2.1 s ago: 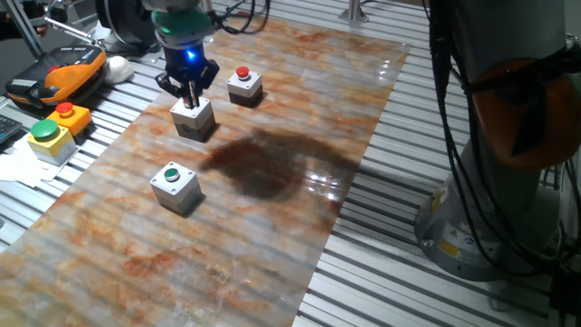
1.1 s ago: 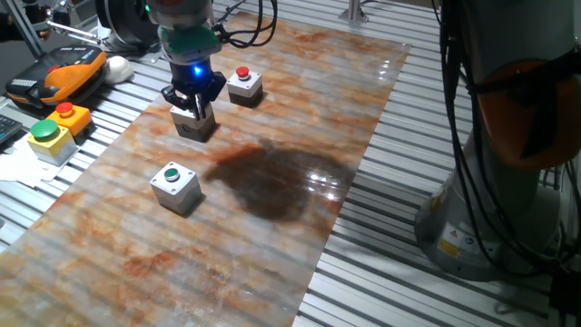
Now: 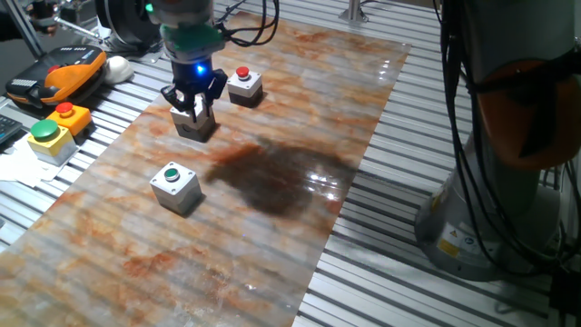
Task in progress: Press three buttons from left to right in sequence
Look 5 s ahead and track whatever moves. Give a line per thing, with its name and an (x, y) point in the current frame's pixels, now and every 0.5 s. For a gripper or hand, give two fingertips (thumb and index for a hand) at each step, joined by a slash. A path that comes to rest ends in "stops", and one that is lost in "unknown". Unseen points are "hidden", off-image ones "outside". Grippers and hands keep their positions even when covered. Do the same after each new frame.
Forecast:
operator's hand: (56, 25)/(52, 34) (71, 8)/(74, 14) outside outside (80, 1)/(83, 6) (77, 2)/(81, 8) (72, 3)/(78, 8) (68, 7)/(76, 12) (63, 7)/(71, 13) (50, 5)/(54, 12) (49, 5)/(54, 12)
gripper: (196, 118)/(204, 115) (194, 119)/(205, 114) (194, 119)/(204, 114) (198, 118)/(201, 116) (193, 122)/(197, 121) (183, 131)/(187, 129) (174, 135)/(178, 133) (166, 146)/(170, 144) (162, 151)/(167, 148) (157, 154)/(172, 145) (155, 156)/(175, 143)

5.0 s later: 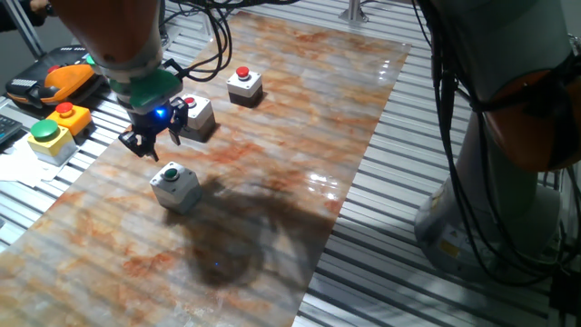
gripper: (155, 156)/(175, 143) (158, 155)/(173, 145) (160, 155)/(171, 147) (160, 155)/(171, 147) (160, 155)/(171, 147) (157, 156)/(174, 146) (160, 155)/(172, 148) (162, 160)/(178, 150) (168, 169)/(188, 157) stops

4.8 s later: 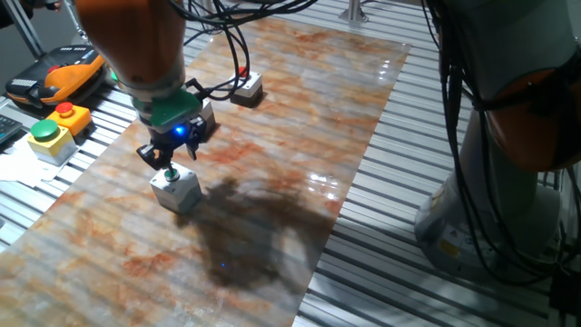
gripper: (171, 169)/(191, 157) (171, 169)/(191, 157) (171, 170)/(190, 158) (172, 171)/(191, 159) (171, 172)/(190, 161) (172, 170)/(192, 158) (166, 164)/(187, 152) (170, 161)/(182, 155) (179, 150)/(182, 148) (184, 141)/(184, 141) (188, 136)/(188, 136)

